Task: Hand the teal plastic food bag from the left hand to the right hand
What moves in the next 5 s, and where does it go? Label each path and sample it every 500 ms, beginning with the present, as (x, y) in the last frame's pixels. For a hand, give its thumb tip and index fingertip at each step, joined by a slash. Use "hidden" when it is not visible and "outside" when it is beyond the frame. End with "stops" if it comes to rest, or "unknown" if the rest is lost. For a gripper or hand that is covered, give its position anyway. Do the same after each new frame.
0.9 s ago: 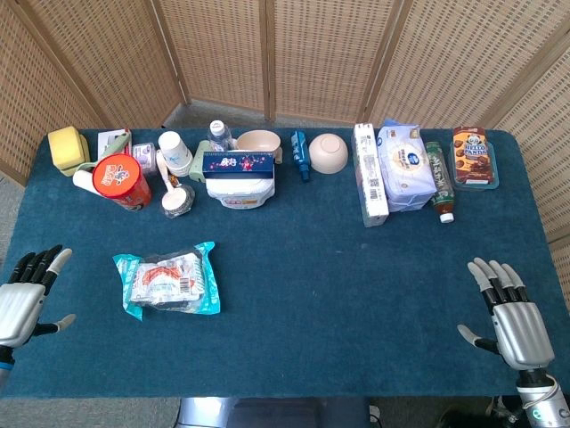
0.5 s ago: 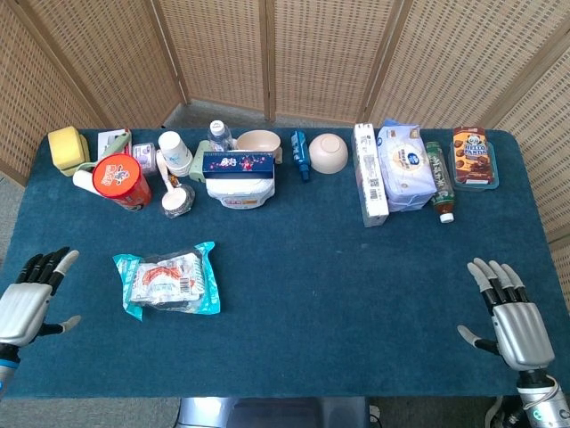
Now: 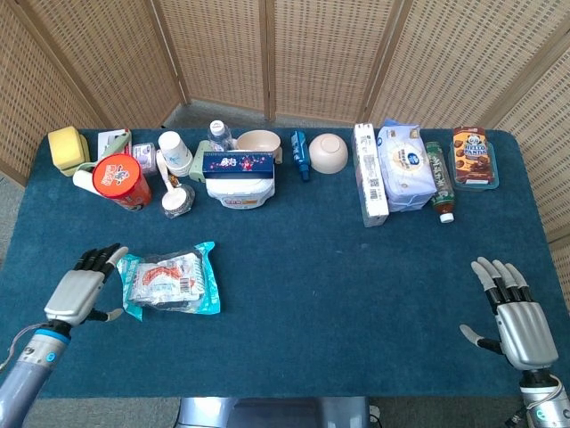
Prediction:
teal plastic food bag: (169, 282) (172, 278) (176, 269) (199, 278) (234, 292) (259, 296) (278, 296) (288, 298) (292, 302) (308, 303) (314, 298)
left robot hand: (121, 310)/(126, 249) (140, 306)/(145, 260) (151, 300)/(155, 257) (171, 308)/(179, 263) (204, 319)/(216, 274) (230, 321)/(243, 278) (248, 320)/(261, 278) (257, 319)/(270, 277) (253, 315)/(267, 269) (238, 302)/(255, 239) (168, 287)/(179, 216)
right robot hand: (462, 326)/(473, 263) (462, 326)/(474, 263) (452, 330)/(461, 266) (422, 329)/(424, 266) (387, 318)/(381, 259) (363, 316)/(353, 258) (344, 321)/(331, 267) (330, 323)/(315, 285) (329, 320)/(318, 295) (334, 318)/(331, 286) (339, 313)/(337, 278)

